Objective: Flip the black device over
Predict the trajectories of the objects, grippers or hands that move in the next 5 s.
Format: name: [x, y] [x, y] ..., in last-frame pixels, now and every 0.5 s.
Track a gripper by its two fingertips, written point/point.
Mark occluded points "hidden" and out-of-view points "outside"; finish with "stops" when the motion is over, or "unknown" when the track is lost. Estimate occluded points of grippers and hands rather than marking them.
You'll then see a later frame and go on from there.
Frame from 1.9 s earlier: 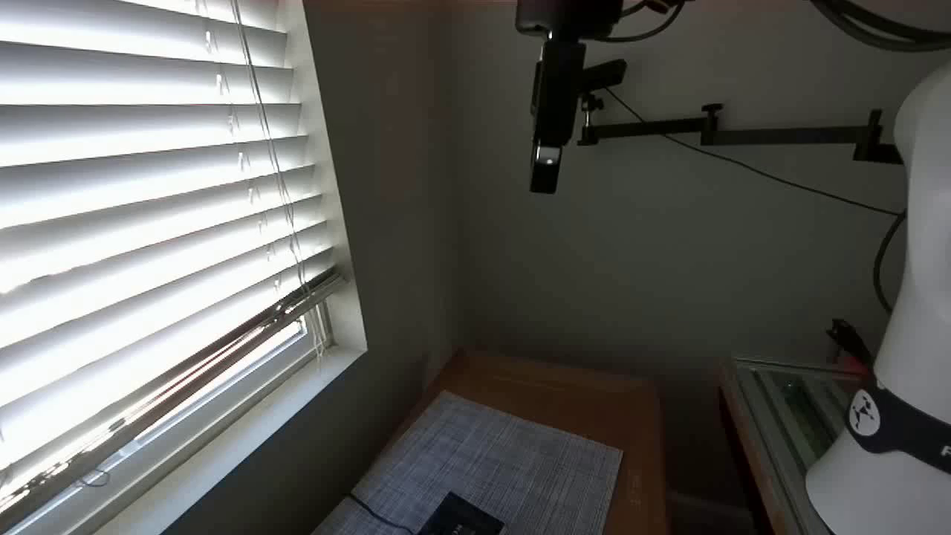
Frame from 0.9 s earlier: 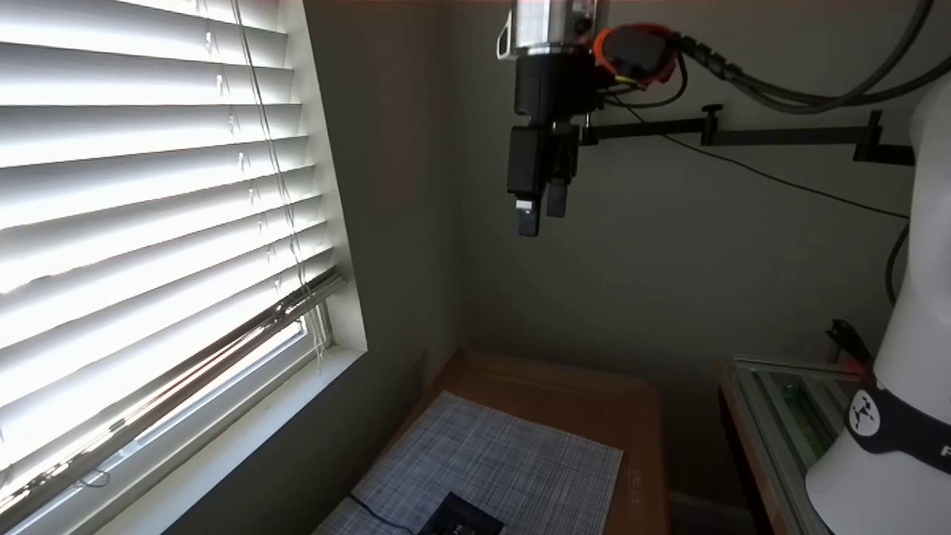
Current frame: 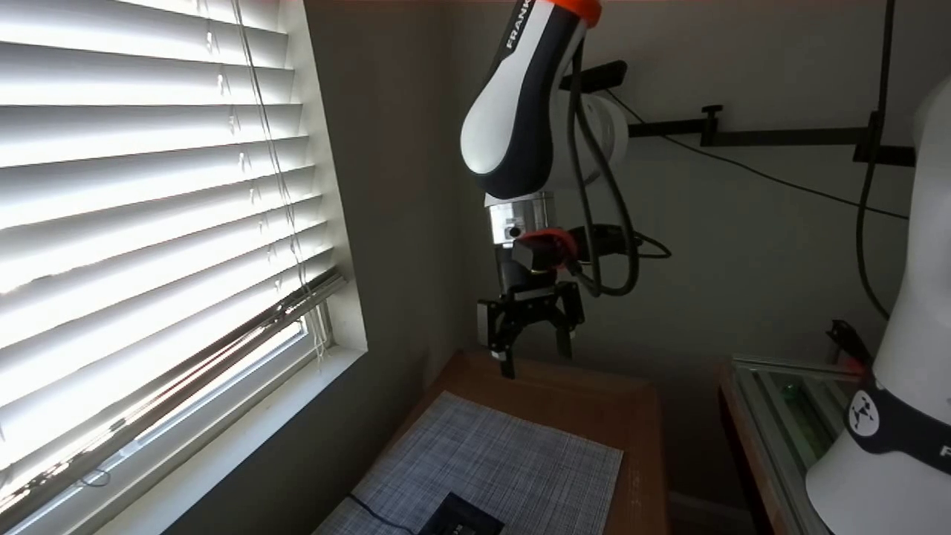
gripper: [561, 355]/[510, 373] [557, 355]/[505, 373] [555, 374]/[498, 386] [560, 426]/[495, 427] [562, 472]/[492, 457] [541, 506]/[474, 480] [538, 508]/[472, 483] [527, 521]/[463, 489] [511, 533]/[452, 496] outside/[448, 502] outside/[449, 505]

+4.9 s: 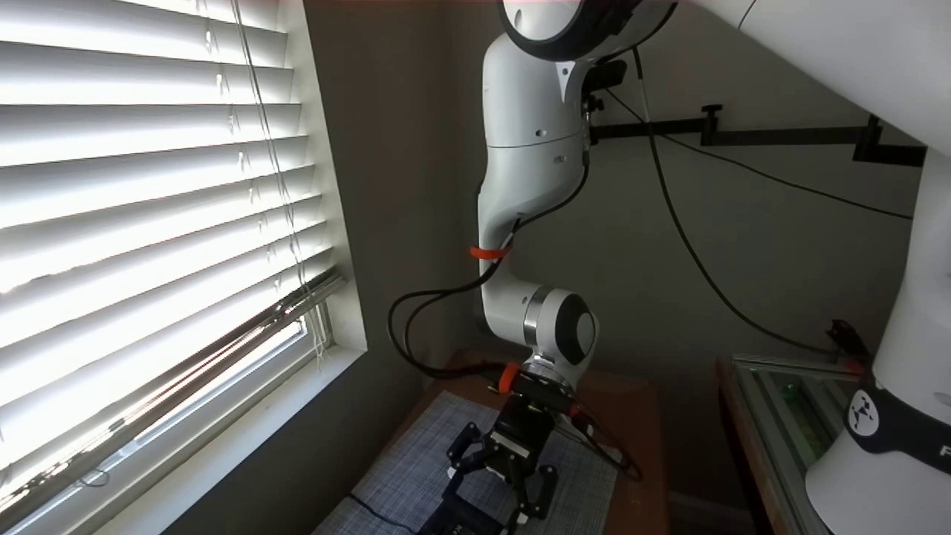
gripper: outside/[449, 505] outside/[449, 512] outside/[449, 513] outside/[455, 515] outside/[455, 522] outside/[454, 526] outside/[446, 524] outside/[439, 519] outside/[437, 519] outside/[435, 523] outside/[435, 529]

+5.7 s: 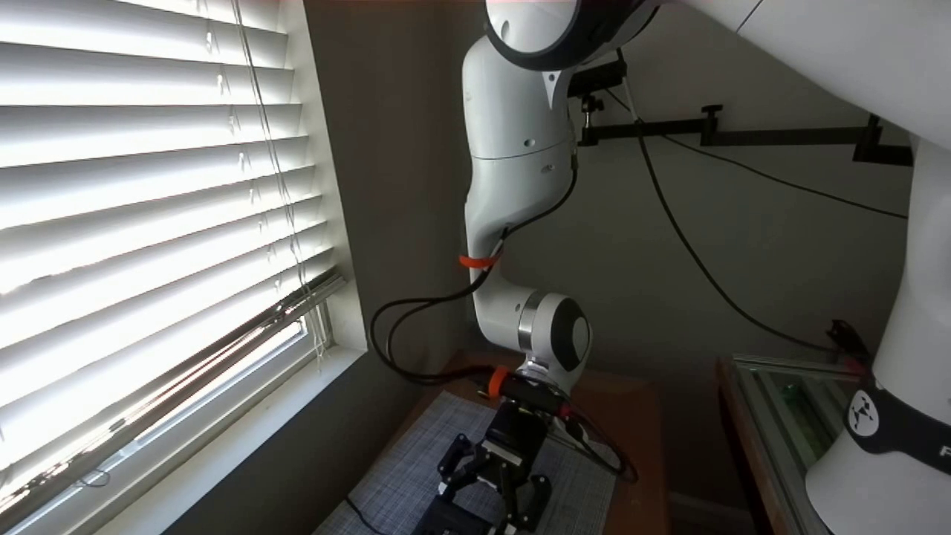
black device with cable: [450, 525] [459, 516] [466, 504] [473, 496] [481, 490] [484, 486] [482, 493] [475, 509] [462, 522] stops
gripper: outside/[440, 524] [504, 531]/[449, 502] [509, 501]/[454, 475] [511, 483]/[455, 461] [514, 482]/[457, 463] [516, 479]/[460, 459] [514, 489]/[455, 469] [504, 513]/[441, 495] [497, 521]/[435, 505] [498, 495]/[427, 481] [487, 457]/[412, 460]

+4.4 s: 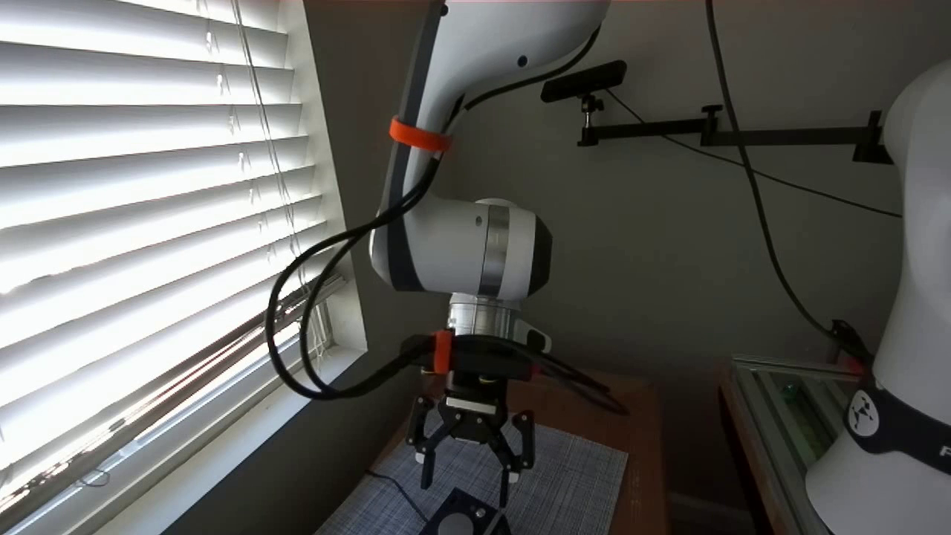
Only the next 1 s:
gripper: [501, 505]/[429, 489] [488, 463]/[414, 462] [486, 426]/[418, 446]

